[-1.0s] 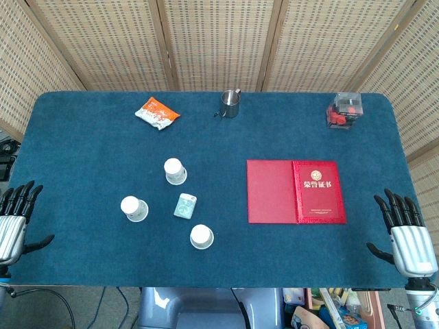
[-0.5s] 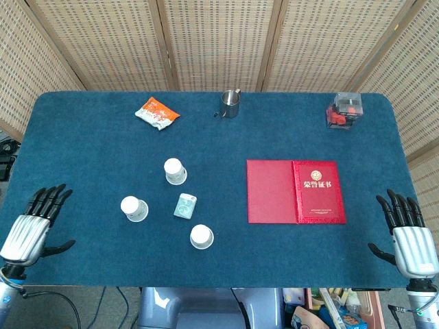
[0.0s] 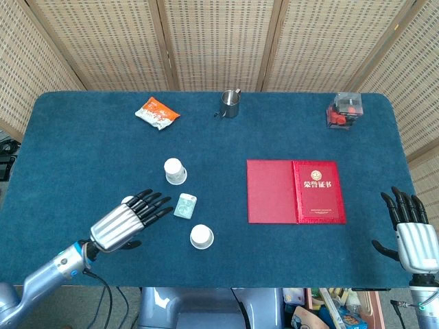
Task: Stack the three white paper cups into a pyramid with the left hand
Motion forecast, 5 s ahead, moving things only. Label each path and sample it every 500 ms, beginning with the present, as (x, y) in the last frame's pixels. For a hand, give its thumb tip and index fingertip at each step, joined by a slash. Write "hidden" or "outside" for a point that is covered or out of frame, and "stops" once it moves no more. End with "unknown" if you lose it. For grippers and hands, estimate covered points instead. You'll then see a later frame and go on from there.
white paper cup: (202, 236) (202, 236) (201, 237) (196, 228) (151, 205) (101, 198) (101, 206) (109, 204) stops
left robot hand: (141, 243)/(173, 208) (180, 244)/(209, 223) (186, 243)/(212, 225) (182, 234)/(205, 215) (138, 213)/(153, 190) (92, 208)/(98, 183) (93, 215)/(100, 190) (101, 214)/(111, 187) (110, 206)/(121, 168) (130, 191)/(141, 149) (162, 185)/(176, 148)
right robot hand: (372, 241)/(381, 193) (378, 238)/(390, 190) (379, 238)/(392, 190) (379, 239)/(392, 190) (375, 240)/(386, 192) (372, 241)/(380, 193) (371, 241)/(379, 193) (372, 241)/(381, 193) (374, 238)/(383, 190) (376, 236)/(386, 188) (379, 234)/(390, 186)

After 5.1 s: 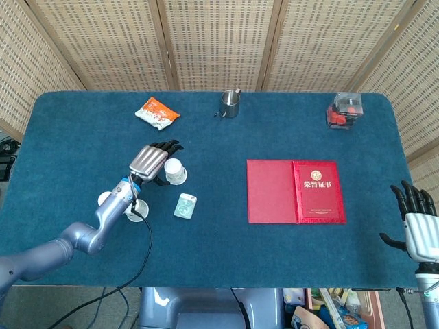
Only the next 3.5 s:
white paper cup: (175, 171) (173, 170) (166, 161) (117, 169) (112, 196) (115, 199) stops
left robot hand: (169, 184)/(183, 148) (174, 179)/(181, 157) (167, 169)/(171, 149) (117, 178)/(119, 157) (112, 205)/(117, 184) (117, 208)/(122, 188) (117, 210)/(125, 187) (109, 206)/(121, 165)

